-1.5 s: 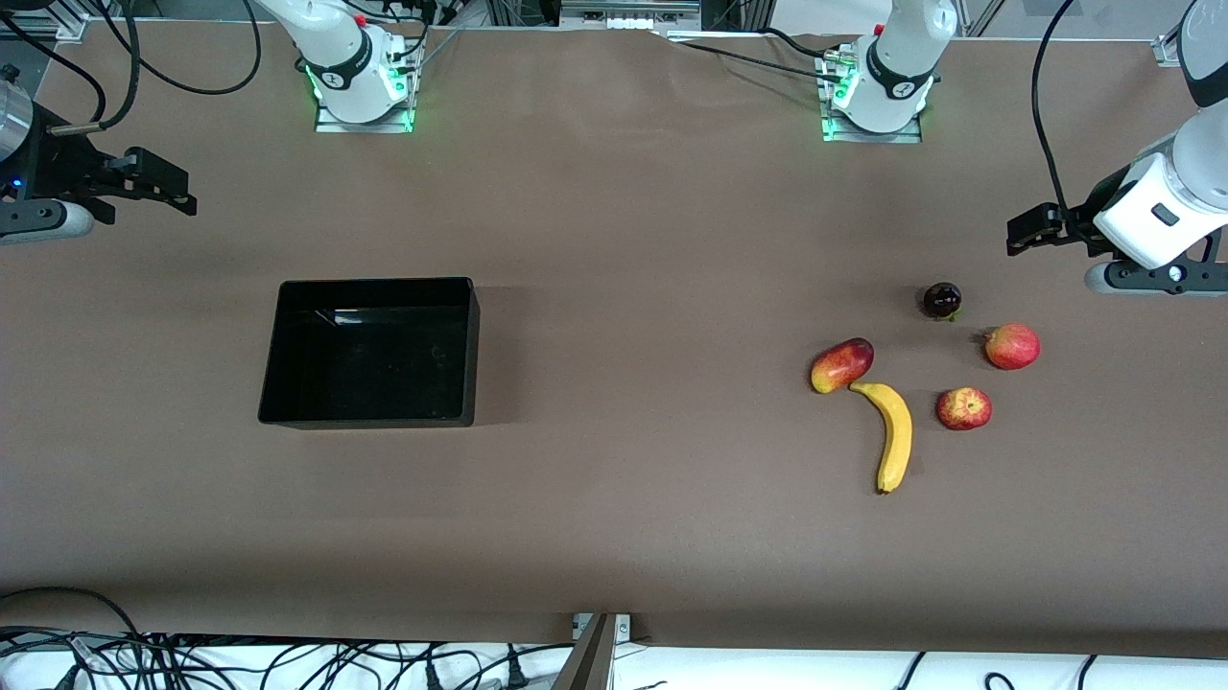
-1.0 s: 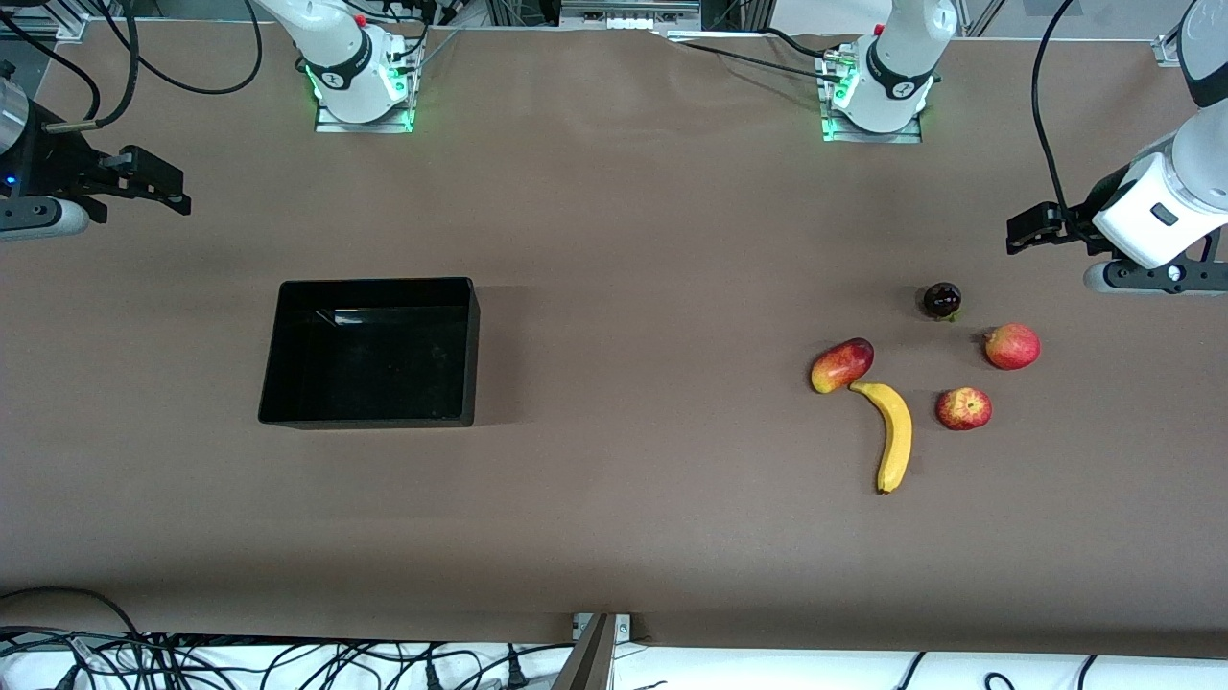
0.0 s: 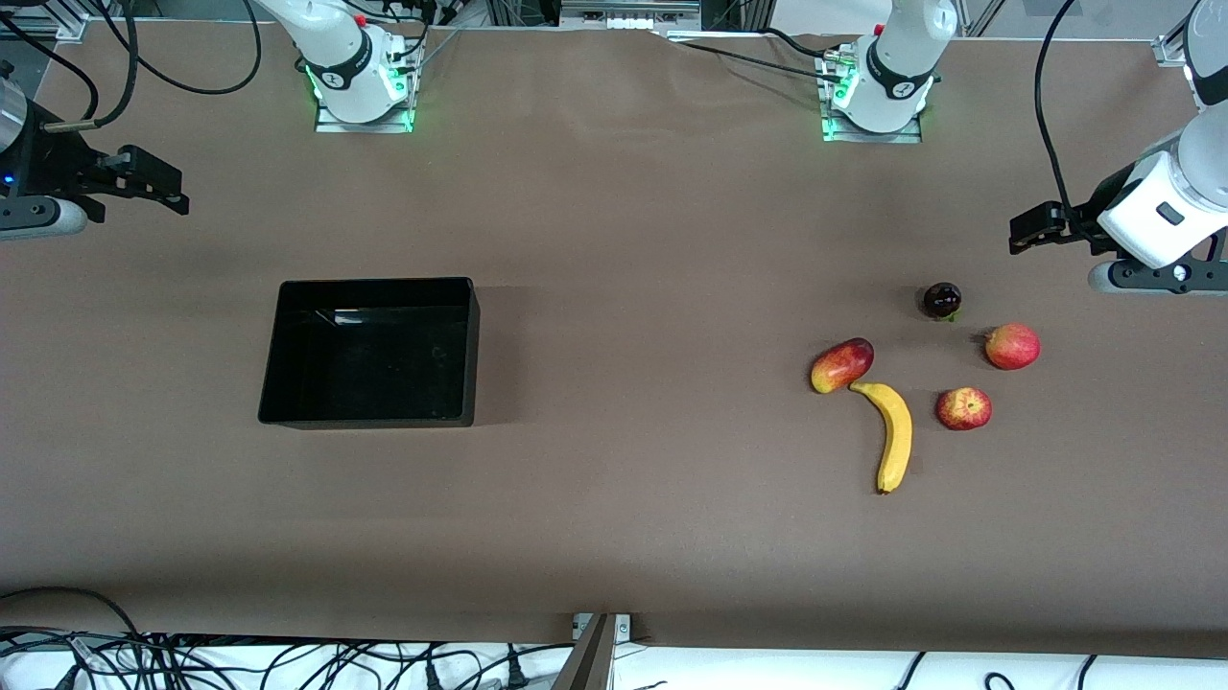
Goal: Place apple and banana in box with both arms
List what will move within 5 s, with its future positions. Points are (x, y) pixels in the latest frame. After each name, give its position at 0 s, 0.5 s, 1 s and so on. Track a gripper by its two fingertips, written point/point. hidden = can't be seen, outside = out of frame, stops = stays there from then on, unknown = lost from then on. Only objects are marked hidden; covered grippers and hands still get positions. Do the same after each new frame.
black box: (370, 353) (370, 353) (370, 353) (370, 353) (370, 353) (367, 354) (422, 358) (562, 319) (639, 308) (660, 312) (666, 314)
robot's left gripper: (1013, 248)/(1086, 249) (1013, 248)/(1086, 249) (1013, 248)/(1087, 249) (1013, 248)/(1087, 249) (1017, 268)/(1086, 266) (985, 373)/(1047, 371) (955, 399)/(1011, 398) (948, 409)/(1003, 410) (941, 408)/(993, 410) (941, 402)/(978, 406) (947, 402)/(983, 406)
robot's right gripper: (106, 215)/(183, 208) (106, 215)/(183, 208) (155, 265)/(224, 259) (228, 340)/(283, 339) (256, 354)/(287, 354) (275, 355)/(278, 355) (321, 364)/(323, 363) (466, 326)/(469, 326) (537, 315)/(540, 315) (569, 313)/(572, 312) (561, 319)/(578, 318)

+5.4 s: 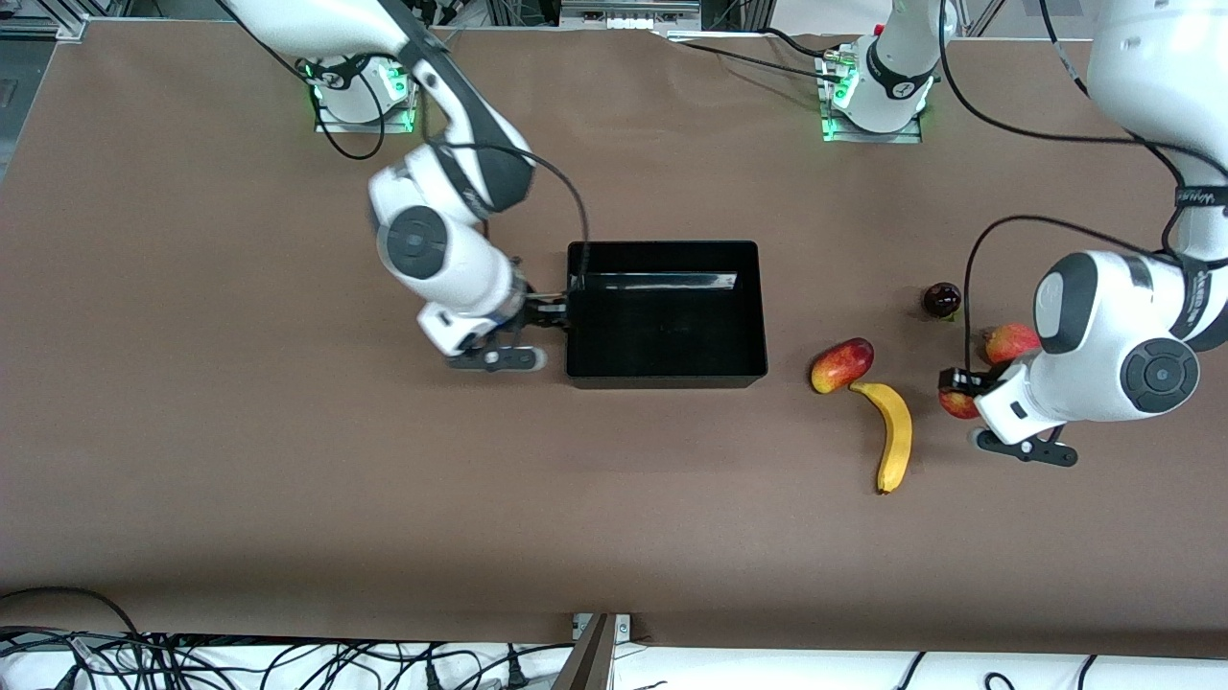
red-yellow apple: (965, 397) hidden hidden hidden hidden hidden (708, 295) stops
robot's left gripper: (941, 385)/(981, 393) (778, 335)/(819, 344) (703, 304)/(741, 307) (682, 294)/(716, 296) (684, 293)/(718, 295) (684, 291)/(734, 293) (777, 326)/(837, 316) (867, 389)/(924, 395) (882, 432)/(937, 442) (880, 431)/(919, 439) (894, 433)/(913, 437)
robot's right gripper: (514, 328)/(560, 328) (354, 305)/(422, 305) (186, 249)/(256, 247) (147, 230)/(221, 226) (135, 231)/(212, 227) (120, 231)/(198, 227) stops

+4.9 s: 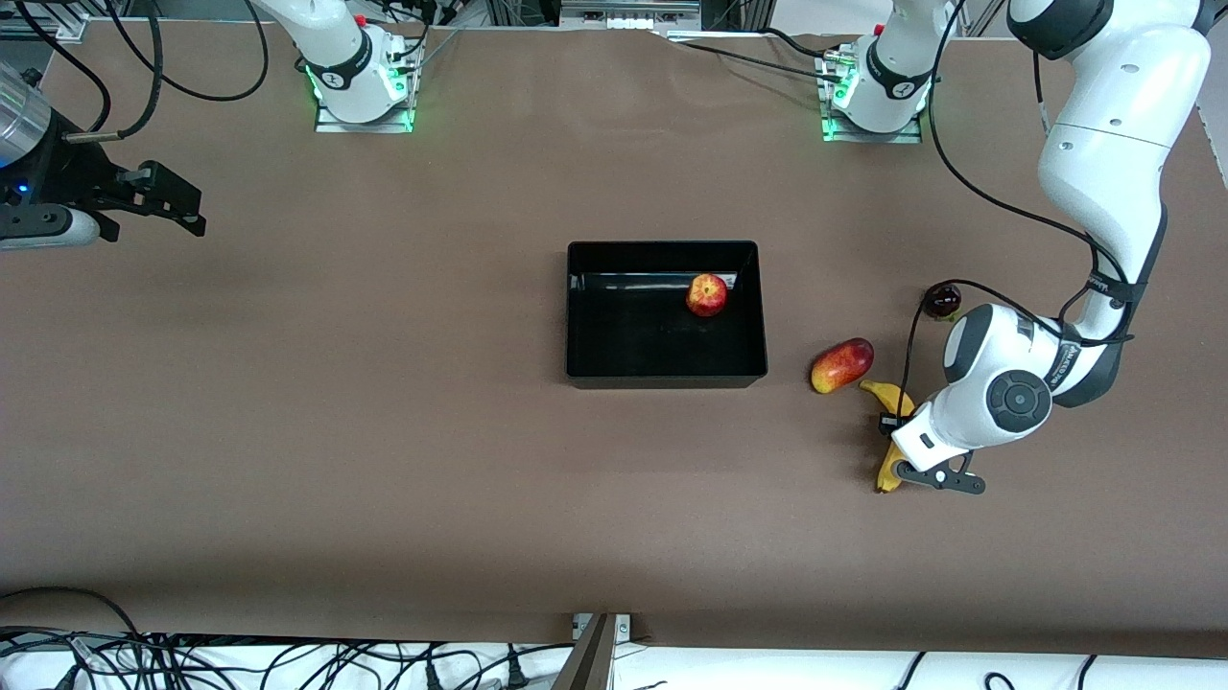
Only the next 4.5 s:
yellow banana: (896, 431) (923, 412) (816, 371) (708, 329) (630, 303) (627, 315) stops
robot's left gripper: (890, 434)/(909, 438) (917, 416)/(938, 421) (745, 337)/(766, 343) (643, 288)/(663, 293) (631, 300)/(650, 303) (624, 314)/(642, 317) (611, 310)/(654, 314) (647, 305)/(705, 304) (809, 270)/(879, 273) (943, 242)/(1018, 254)

